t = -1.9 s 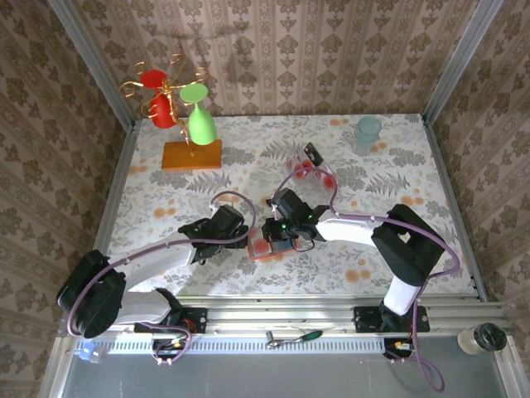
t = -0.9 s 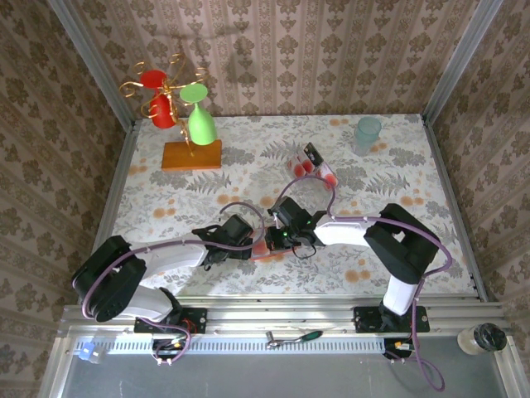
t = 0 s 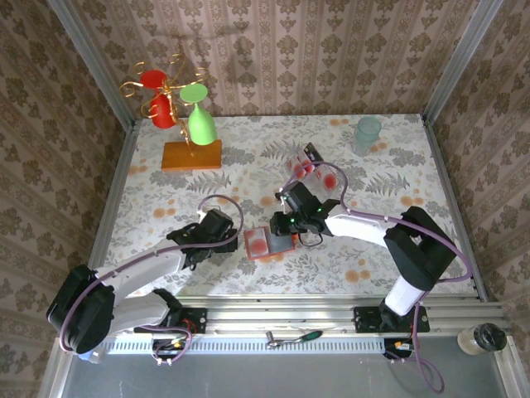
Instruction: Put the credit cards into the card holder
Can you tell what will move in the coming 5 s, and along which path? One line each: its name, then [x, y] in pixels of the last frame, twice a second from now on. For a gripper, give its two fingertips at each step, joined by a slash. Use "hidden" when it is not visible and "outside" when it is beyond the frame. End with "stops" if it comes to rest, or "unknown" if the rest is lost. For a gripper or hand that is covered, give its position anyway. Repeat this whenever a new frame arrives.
robot's left gripper: [200, 235]/[229, 235] [217, 228]/[246, 230] [230, 227]/[259, 232] [230, 225]/[259, 228] [236, 226]/[263, 229] [239, 229]/[265, 231] [241, 232]/[267, 234] [244, 231]/[270, 234] [248, 226]/[274, 229] [266, 222]/[289, 222] [280, 226]/[302, 227]
robot's right gripper: [272, 227]/[274, 227] [283, 224]/[285, 224] [296, 230]/[297, 230] [290, 223]/[303, 223] [294, 237]/[306, 237] [299, 237]/[300, 237] stops

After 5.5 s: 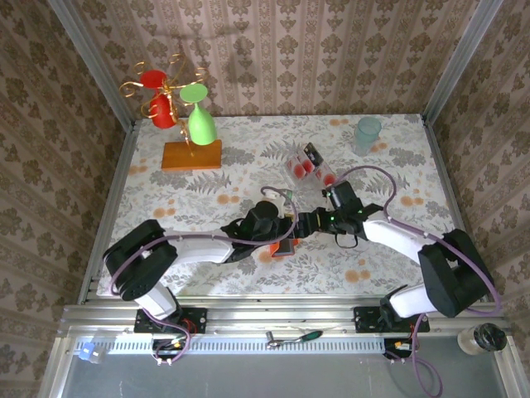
robot's left gripper: [294, 216]/[316, 217] [262, 191]/[284, 188] [205, 215]/[229, 205] [208, 224]/[233, 216] [234, 226]/[260, 226] [249, 226]/[275, 233] [250, 228]/[276, 240] [249, 228]/[275, 239] [253, 224]/[279, 233] [251, 229]/[277, 239] [251, 228]/[277, 239]
robot's right gripper: [310, 222]/[316, 223] [297, 229]/[302, 229] [245, 236]/[249, 235] [275, 236]/[277, 236] [289, 241]/[291, 240] [290, 241]/[292, 241] [292, 235]/[294, 235] [292, 243]/[293, 243] [292, 243]/[293, 243] [299, 236]/[300, 236] [301, 228]/[310, 228]

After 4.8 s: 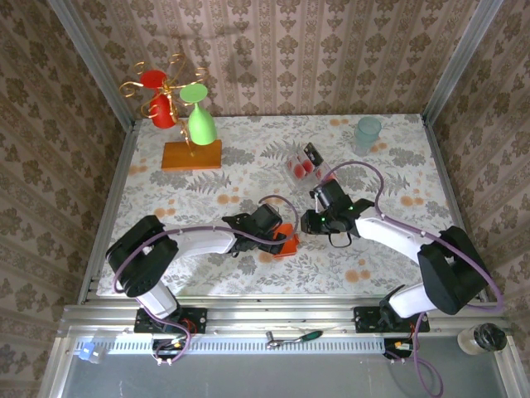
robot's left gripper: [251, 228]/[277, 239] [251, 228]/[277, 239] [251, 228]/[277, 239] [251, 228]/[277, 239] [251, 228]/[277, 239] [251, 228]/[277, 239] [251, 228]/[277, 239] [250, 228]/[277, 239] [242, 221]/[269, 230] [214, 214]/[244, 218] [150, 204]/[183, 198]
robot's right gripper: [303, 226]/[310, 226] [295, 231]/[304, 230] [297, 234]/[300, 234] [297, 234]/[298, 234] [291, 234]/[292, 234] [289, 236]/[290, 236] [289, 237]/[290, 237] [289, 237]/[290, 237] [295, 233]/[309, 234] [313, 232]/[340, 235] [353, 212]/[383, 221]

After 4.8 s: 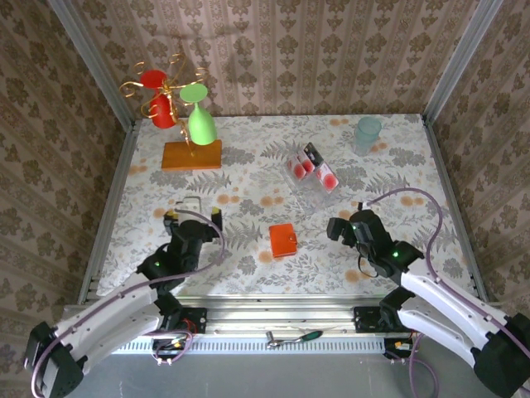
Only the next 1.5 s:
robot's left gripper: [180, 209]/[212, 209] [139, 207]/[170, 199] [150, 191]/[180, 188] [156, 187]/[185, 186]
robot's right gripper: [334, 222]/[363, 228] [380, 196]/[410, 209] [367, 183]/[397, 190] [361, 181]/[390, 184]

